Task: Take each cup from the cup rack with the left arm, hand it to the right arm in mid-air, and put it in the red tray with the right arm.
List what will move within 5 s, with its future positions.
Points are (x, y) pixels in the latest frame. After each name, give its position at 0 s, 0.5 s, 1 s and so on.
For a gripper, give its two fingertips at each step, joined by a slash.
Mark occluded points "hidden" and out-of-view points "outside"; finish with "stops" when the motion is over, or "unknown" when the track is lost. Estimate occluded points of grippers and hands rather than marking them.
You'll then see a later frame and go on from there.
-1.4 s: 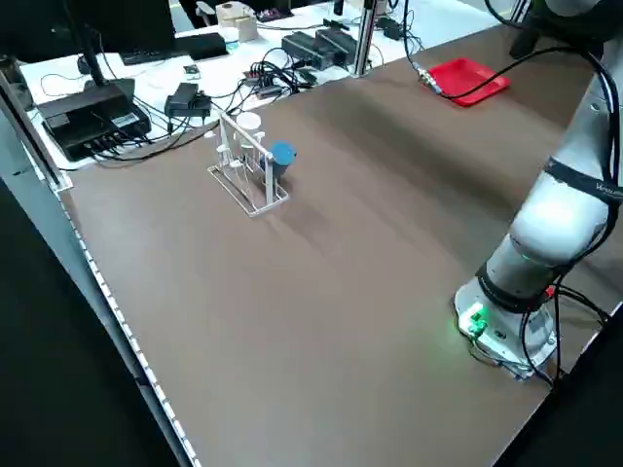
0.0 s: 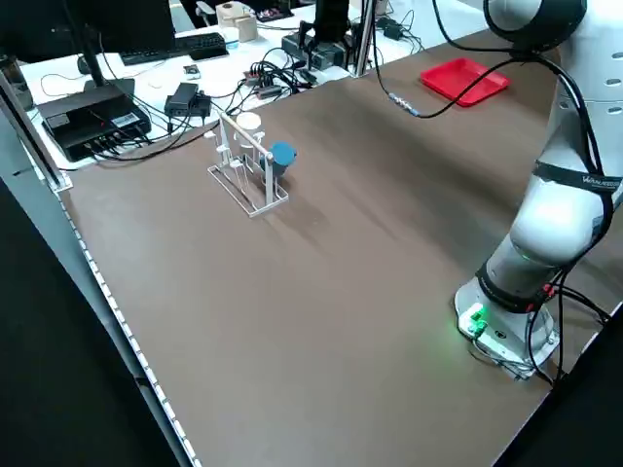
blue cup: (278, 160) (278, 160) (278, 160) (278, 160) (278, 160) (278, 160) (279, 155) (283, 136) (286, 118) (312, 102) (364, 88)
left gripper: (308, 68)/(349, 66) (295, 90)/(333, 96) (282, 113)/(316, 125) (270, 134)/(301, 153) (268, 138)/(298, 158) (267, 142)/(296, 162) (267, 140)/(295, 161) (274, 121)/(300, 142) (280, 102)/(305, 124) (306, 88)/(331, 105) (354, 79)/(382, 86)

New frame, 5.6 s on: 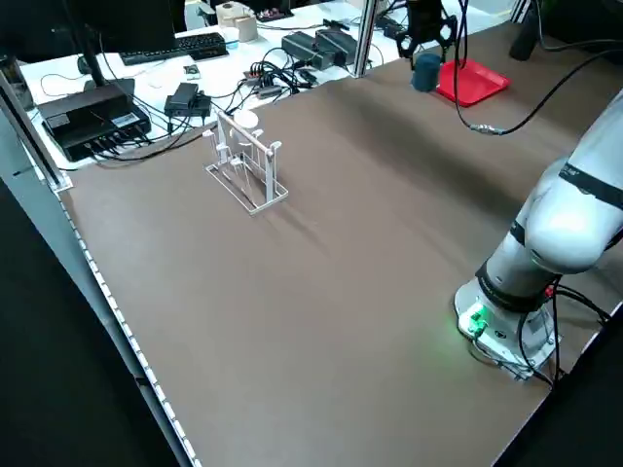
blue cup: (426, 72) (456, 49) (481, 28) hidden hidden hidden hidden hidden hidden hidden hidden
left gripper: (413, 68)/(442, 63) (440, 49)/(467, 38) (464, 32)/(490, 17) outside outside outside outside outside outside outside outside

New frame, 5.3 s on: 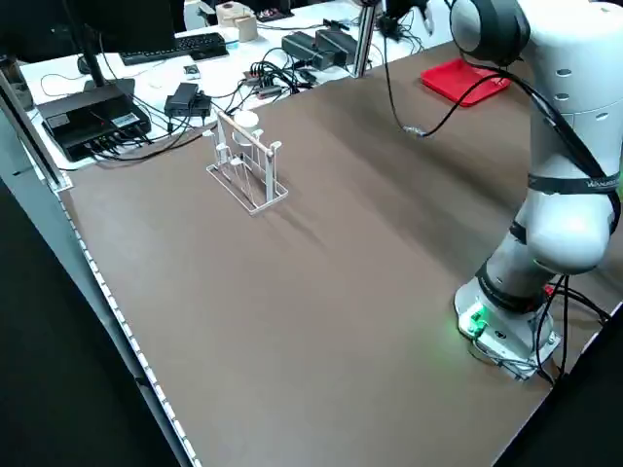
white cup: (244, 127) (244, 127) (244, 127) (244, 127) (244, 127) (244, 127) (244, 127) (244, 127) (242, 126) (246, 95) (258, 65)
left gripper: (398, 41)/(430, 32) (350, 59)/(382, 56) (301, 77)/(333, 79) (255, 94)/(287, 102) (244, 100)/(276, 112) (233, 107)/(264, 122) (227, 112)/(257, 129) (229, 116)/(258, 132) (231, 116)/(254, 129) (235, 82)/(259, 96) (248, 52)/(273, 64)

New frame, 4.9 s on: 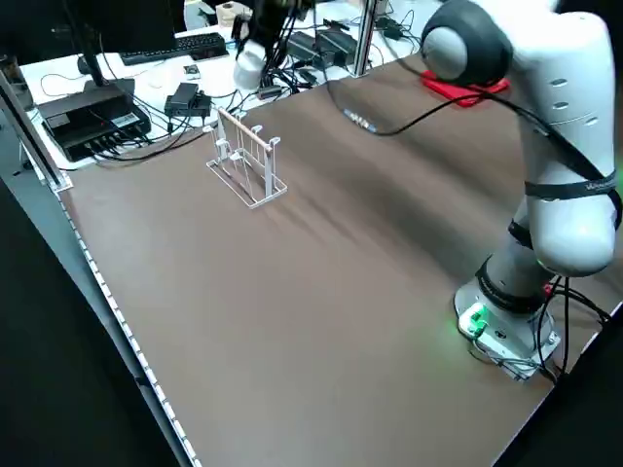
white cup: (249, 67) (317, 49) (385, 31) (449, 15) hidden hidden hidden hidden hidden hidden hidden
left gripper: (238, 54)/(264, 67) (306, 41)/(330, 46) (375, 29)/(396, 25) (438, 18)/(458, 6) outside outside outside outside outside outside outside

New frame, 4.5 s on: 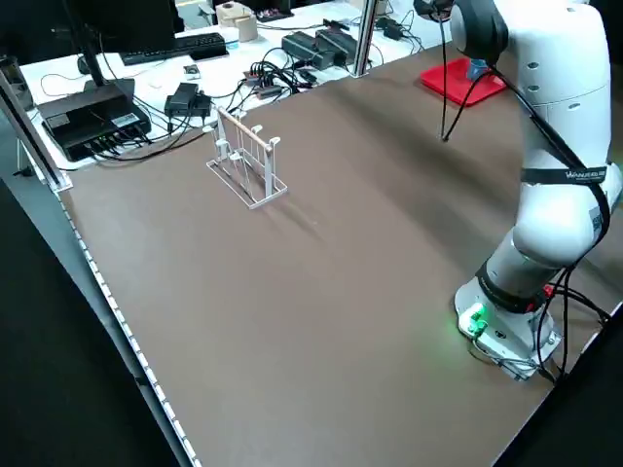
left gripper: outside outside outside outside (386, 58)/(418, 45) (357, 76)/(392, 71) (332, 72)/(369, 70) (315, 52)/(353, 50) (314, 36)/(350, 33) (314, 20)/(348, 18) (330, 12)/(366, 10)

